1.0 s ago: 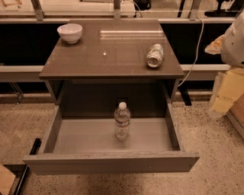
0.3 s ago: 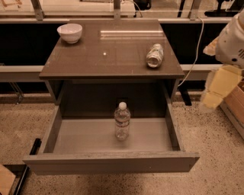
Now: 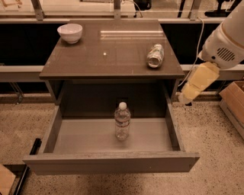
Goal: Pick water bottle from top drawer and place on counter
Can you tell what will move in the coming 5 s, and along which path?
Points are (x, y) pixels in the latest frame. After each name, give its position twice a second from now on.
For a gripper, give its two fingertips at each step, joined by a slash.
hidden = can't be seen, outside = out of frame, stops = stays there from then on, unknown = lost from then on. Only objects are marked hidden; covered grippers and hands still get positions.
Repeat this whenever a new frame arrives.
clear plastic water bottle: (122, 121) (122, 121) (122, 121) (122, 121) (122, 121) (122, 121) (122, 121) (121, 120) (121, 120) (126, 110) (136, 90)
robot gripper with yellow fingers: (182, 100)/(200, 56) (170, 98)/(191, 64) (166, 106)/(182, 67) (153, 124)/(163, 83) (141, 133)/(150, 93) (128, 129)/(140, 94) (120, 126)/(131, 99) (115, 123)/(124, 105) (110, 121)/(116, 110) (115, 108)/(120, 99) (125, 87)/(130, 78)

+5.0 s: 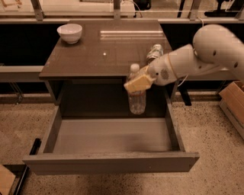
clear plastic water bottle: (136, 90) (145, 68) (150, 49) (148, 49) (144, 52) (137, 51) (132, 39) (128, 30) (121, 29) (115, 32) (112, 34)
robot gripper with yellow fingers: (125, 87)/(130, 78) (133, 64)/(138, 54) (138, 43)/(142, 34) (136, 43)/(140, 34) (132, 44)/(137, 36) (126, 42)/(131, 35) (122, 30)/(127, 24) (118, 20)/(123, 16) (112, 20)/(117, 15) (104, 24)/(110, 18) (99, 27)/(108, 17)

